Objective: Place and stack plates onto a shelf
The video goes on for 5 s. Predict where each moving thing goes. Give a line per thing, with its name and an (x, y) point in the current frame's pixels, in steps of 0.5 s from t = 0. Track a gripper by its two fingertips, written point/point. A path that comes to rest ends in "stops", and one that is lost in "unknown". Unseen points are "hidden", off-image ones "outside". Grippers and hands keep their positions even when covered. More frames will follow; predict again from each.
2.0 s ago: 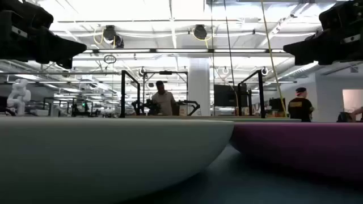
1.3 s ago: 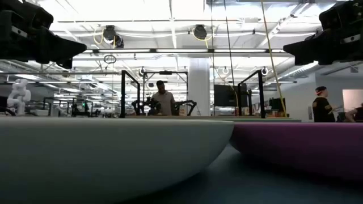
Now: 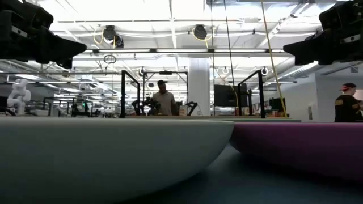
robot's left gripper: (85, 48)/(84, 47) (85, 48)/(84, 47) (85, 48)/(84, 47) (85, 48)/(84, 47) (85, 48)/(84, 47) (85, 47)/(84, 47) (85, 47)/(84, 47) (85, 46)/(85, 46) (87, 23)/(87, 23) outside outside
robot's right gripper: (286, 54)/(286, 54) (286, 54)/(286, 54) (286, 53)/(286, 53) (286, 50)/(286, 50) (279, 28)/(279, 28) outside outside outside (278, 18)/(278, 18) (288, 23)/(288, 23) (327, 39)/(327, 39)

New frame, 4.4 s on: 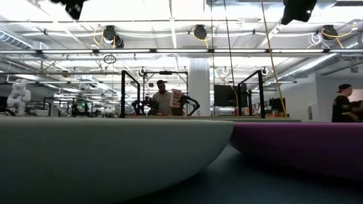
black plate: hidden hidden hidden hidden hidden hidden hidden (339, 86) (323, 65) (288, 39) (231, 24)
robot's right gripper: (284, 23)/(284, 23) (318, 33)/(318, 33) outside/(360, 68) outside outside outside outside outside (351, 31)/(351, 31) (304, 12)/(304, 12) (242, 6)/(242, 6)

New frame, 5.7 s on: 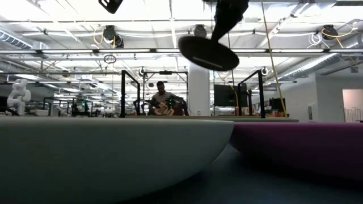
black plate: (209, 53) (211, 81) (216, 96) (224, 103) (231, 109) stops
robot's left gripper: outside outside outside outside outside outside outside (114, 10)/(113, 9) (70, 50)/(65, 44) (45, 98)/(37, 93) (36, 117)/(27, 114)
robot's right gripper: (212, 46)/(212, 46) (211, 78)/(211, 78) (214, 93)/(214, 93) (222, 100)/(222, 100) (228, 106)/(228, 106) (228, 106)/(228, 106) (219, 88)/(220, 86) (226, 35)/(224, 37) (241, 27)/(236, 31) (254, 43)/(248, 45) (253, 45)/(248, 46)

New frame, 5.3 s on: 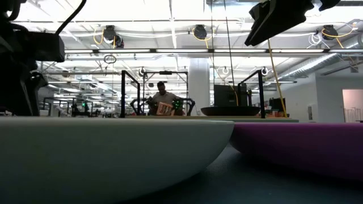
pink plate: hidden hidden hidden hidden (98, 34) (139, 14) (165, 30) (169, 59) (173, 88) (171, 100) (169, 111)
robot's left gripper: (34, 124)/(25, 123) (16, 133)/(12, 133) (20, 119)/(20, 119) (45, 60)/(45, 60) (80, 0)/outside outside (166, 20)/(166, 20) (185, 64)/(185, 64) (177, 87)/(177, 87) (171, 106)/(171, 106) (174, 107)/(174, 108)
robot's right gripper: (253, 45)/(248, 46) (256, 48)/(250, 49) (256, 48)/(250, 48) (256, 48)/(250, 48) (256, 47)/(251, 49) (257, 58)/(252, 58) (289, 57)/(280, 61) (347, 56)/(331, 63) (356, 52)/(339, 60) (355, 51)/(338, 59) (351, 52)/(334, 59)

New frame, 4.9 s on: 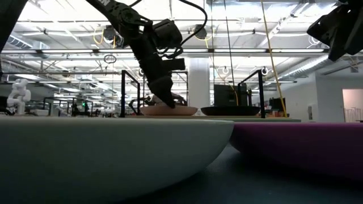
robot's left gripper: (174, 107)/(174, 107) (176, 96)/(177, 97) (174, 69)/(174, 68) (165, 70)/(165, 69) (154, 69)/(153, 68) (152, 67)/(151, 65) (152, 67)/(150, 65) (152, 67)/(151, 65) (155, 65)/(153, 63) (150, 64)/(148, 62) (145, 63)/(144, 61)
robot's right gripper: (351, 52)/(335, 59) (321, 51)/(310, 56) (256, 64)/(256, 64) (217, 64)/(217, 64) (218, 98)/(218, 98) (224, 111)/(224, 111) (218, 111)/(218, 111) (217, 98)/(217, 98) (218, 57)/(218, 57) (247, 62)/(247, 62) (288, 85)/(278, 86)

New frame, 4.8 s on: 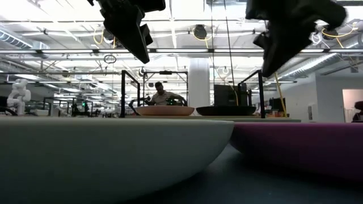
light green plate: (239, 127) (239, 127) (241, 127) (245, 127) (247, 123) (241, 95) (215, 48) (200, 45) (202, 62) (210, 81) (220, 90)
robot's left gripper: (147, 62)/(146, 60) (141, 60)/(139, 57) (123, 47)/(121, 44) (110, 18)/(106, 13) (71, 15)/(66, 9) (38, 63)/(32, 59) (16, 57)/(7, 52) (12, 52)/(4, 48) (15, 52)/(7, 47) (20, 51)/(12, 47) (20, 51)/(12, 47)
robot's right gripper: (269, 77)/(266, 78) (312, 104)/(294, 103) (307, 125)/(293, 121) (301, 128)/(300, 128) (299, 122)/(299, 122) (282, 92)/(282, 92) (241, 43)/(241, 43) (215, 47)/(215, 47) (210, 58)/(210, 58) (220, 82)/(220, 82) (224, 87)/(224, 87)

